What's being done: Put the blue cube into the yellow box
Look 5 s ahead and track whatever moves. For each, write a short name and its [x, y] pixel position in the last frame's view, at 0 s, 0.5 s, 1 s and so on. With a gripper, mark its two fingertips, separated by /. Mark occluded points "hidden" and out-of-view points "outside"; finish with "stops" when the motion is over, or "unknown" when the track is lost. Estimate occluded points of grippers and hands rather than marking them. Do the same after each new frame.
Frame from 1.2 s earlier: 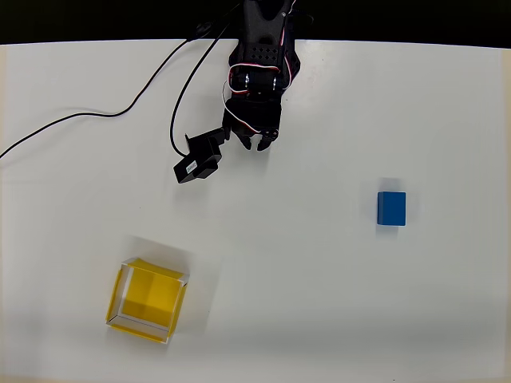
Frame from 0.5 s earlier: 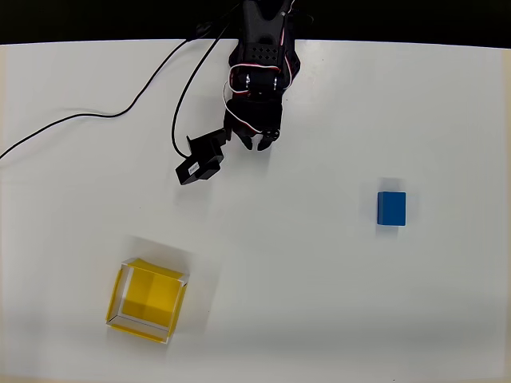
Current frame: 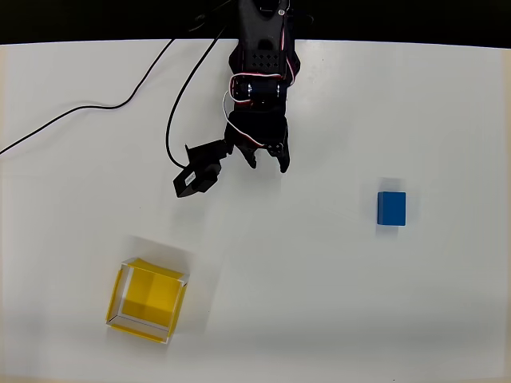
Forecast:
blue cube: [391, 208] [391, 208] [391, 208] [391, 208] [392, 208] [397, 208] [392, 212] [337, 236] [254, 257] [185, 280] [142, 297]
gripper: [255, 168]/[276, 172] [289, 218]/[323, 226] [346, 223]/[380, 228] [379, 215]/[411, 217] [378, 212]/[408, 215] [383, 209]/[411, 211] [384, 209]/[405, 208] [338, 231]/[359, 231] [237, 258]/[259, 264] [172, 281]/[195, 290] [126, 298]/[148, 308]

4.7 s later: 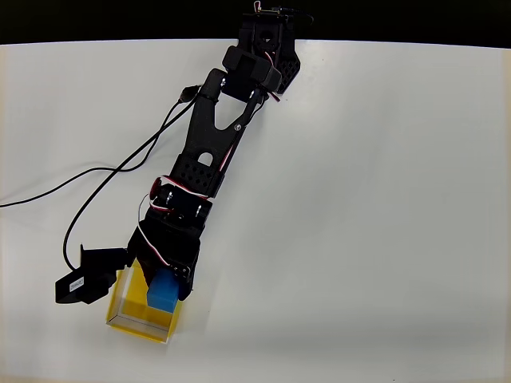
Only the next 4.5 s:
blue cube: [164, 290] [127, 302] [125, 308] [137, 309] [154, 306] stops
gripper: [153, 290]/[175, 300] [116, 302]/[137, 313] [110, 308]/[130, 319] [121, 312]/[140, 324] [124, 309]/[146, 322] [171, 285]/[191, 292] [235, 241]/[258, 243] [251, 205]/[271, 205] [255, 155]/[255, 155] [253, 149]/[253, 149]

